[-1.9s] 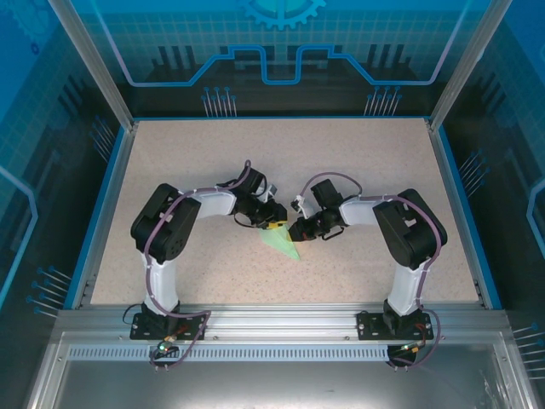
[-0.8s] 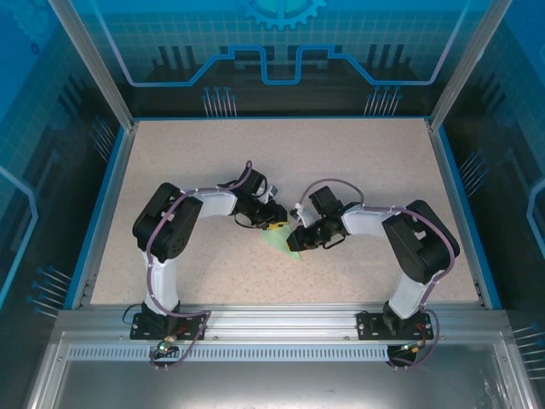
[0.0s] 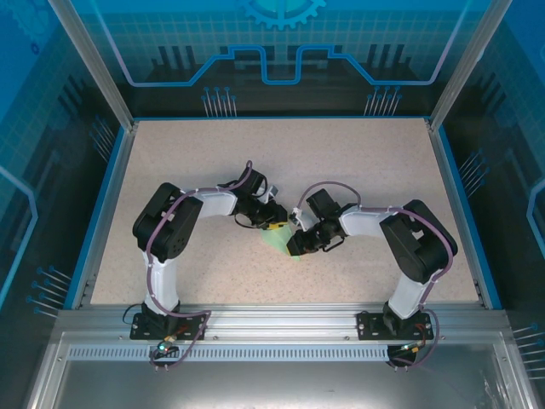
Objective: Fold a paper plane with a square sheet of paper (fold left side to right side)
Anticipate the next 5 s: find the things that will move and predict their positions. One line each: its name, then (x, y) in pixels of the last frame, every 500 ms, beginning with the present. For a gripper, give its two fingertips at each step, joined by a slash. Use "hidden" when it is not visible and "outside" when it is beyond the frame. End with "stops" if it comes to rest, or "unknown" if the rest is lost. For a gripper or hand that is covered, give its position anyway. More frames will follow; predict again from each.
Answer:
robot's left gripper: (282, 226)/(287, 223) (282, 227)/(288, 224) (283, 227)/(288, 225) (283, 227)/(288, 225) (283, 227)/(288, 225) (283, 227)/(288, 225) (283, 227)/(288, 225) (282, 226)/(289, 224) (287, 229)/(292, 228) (291, 241)/(295, 240) (290, 242)/(293, 241)
robot's right gripper: (288, 254)/(292, 253) (290, 256)/(293, 256) (292, 258)/(295, 257) (291, 258)/(294, 257) (292, 262)/(295, 262) (296, 265)/(298, 265) (292, 252)/(292, 252) stops

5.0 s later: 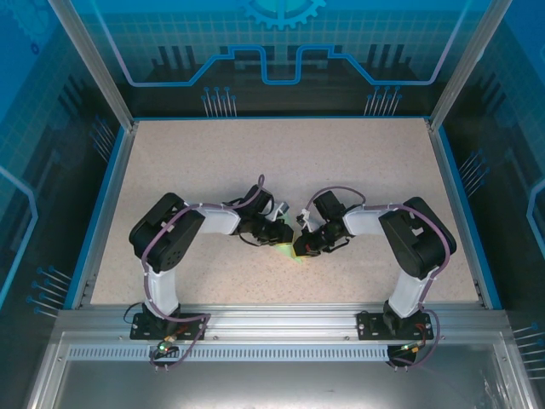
light green folded paper: (279, 232) (279, 232) (280, 232) (282, 233) (283, 233) (283, 233) (286, 204) (286, 191) (290, 191) (300, 188) (308, 198)
robot's left gripper: (290, 242)/(293, 241) (275, 224)/(278, 223) (264, 211)/(267, 209) (251, 205)/(257, 202) (272, 231)/(280, 228) (286, 221)/(289, 220) (290, 197)/(290, 196) (289, 180)/(290, 180) (291, 179)/(292, 180) (275, 184)/(284, 187) (218, 194)/(237, 197)
robot's right gripper: (295, 256)/(295, 256) (295, 256)/(295, 256) (295, 256)/(295, 256) (295, 244)/(304, 244) (306, 229)/(322, 228) (314, 229)/(332, 230) (321, 217)/(331, 221) (307, 215)/(309, 212) (295, 208)/(296, 207) (305, 206)/(305, 206) (321, 213)/(321, 213)

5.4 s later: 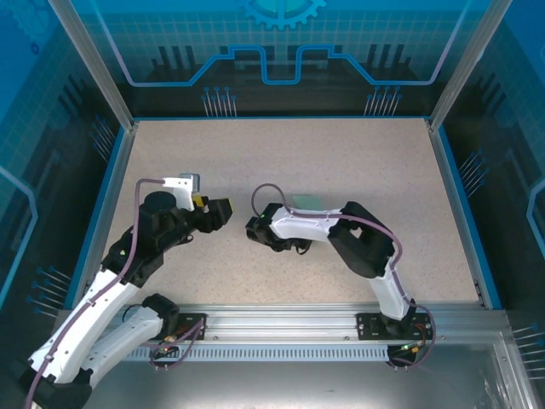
light green folded paper: (310, 221) (311, 229) (310, 230) (310, 229) (304, 231) (298, 233) (299, 236) (299, 238) stops
robot's left gripper: (208, 198)/(229, 200) (218, 207)/(239, 206) (263, 225)/(279, 221) (299, 219)/(308, 215) (295, 216)/(295, 216) (290, 219)/(290, 219) (288, 222)/(290, 222) (279, 218)/(291, 225) (298, 250)/(315, 264) (292, 251)/(306, 263) (295, 254)/(300, 259)
robot's right gripper: (320, 223)/(320, 223) (304, 255)/(319, 234) (318, 235)/(346, 225) (326, 229)/(349, 229) (321, 223)/(336, 224) (307, 214)/(313, 215) (305, 217)/(305, 217) (310, 218)/(310, 218) (311, 223)/(311, 223) stops

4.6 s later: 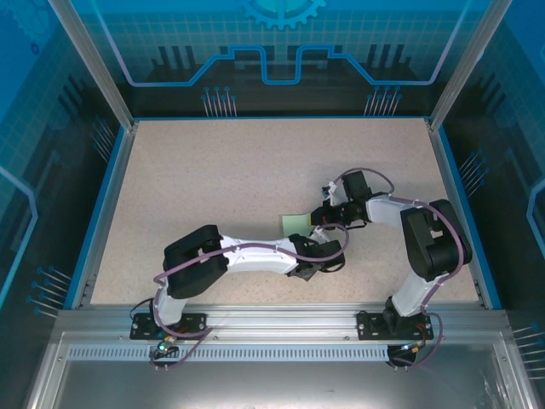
robot's left gripper: (292, 251)/(304, 262) (295, 255)/(299, 258) (299, 256)/(300, 257) (303, 253)/(304, 253) (305, 252)/(305, 252) (302, 244)/(302, 244) (302, 243)/(302, 243) (300, 246)/(302, 245) (295, 241)/(300, 238) (294, 231)/(300, 228) (298, 227)/(298, 227)
robot's right gripper: (309, 223)/(309, 223) (308, 224)/(308, 224) (307, 213)/(317, 217) (327, 216)/(342, 221) (326, 228)/(339, 232) (311, 231)/(323, 233) (304, 226)/(314, 228) stops

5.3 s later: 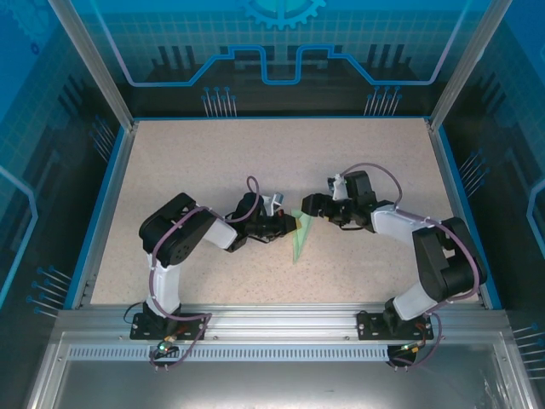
robot's left gripper: (299, 226)/(299, 226) (299, 227)/(299, 227) (299, 227)/(299, 227) (296, 227)/(296, 227) (295, 227)/(295, 227) (295, 227)/(295, 227) (297, 226)/(297, 226) (299, 226)/(299, 226) (298, 226)/(300, 225) (291, 229)/(295, 227) (294, 236)/(298, 235)
robot's right gripper: (302, 207)/(319, 214) (298, 206)/(317, 215) (295, 206)/(314, 215) (292, 204)/(312, 213) (291, 206)/(312, 214) (295, 204)/(316, 210) (300, 210)/(307, 212) (298, 214)/(305, 216) (300, 215)/(307, 217) stops

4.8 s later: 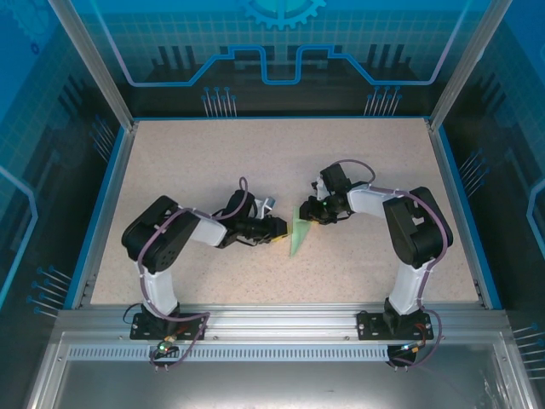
robot's left gripper: (286, 234)/(290, 232) (310, 238)/(315, 237) (304, 241)/(310, 240) (301, 241)/(307, 240) stops
robot's right gripper: (301, 218)/(308, 220) (301, 218)/(308, 220) (301, 218)/(308, 220) (301, 218)/(308, 220) (310, 209)/(313, 210) (302, 225)/(304, 225) (301, 220)/(303, 220) (302, 219)/(304, 220) (308, 208)/(310, 209) (316, 197)/(318, 197) (306, 209)/(308, 210)

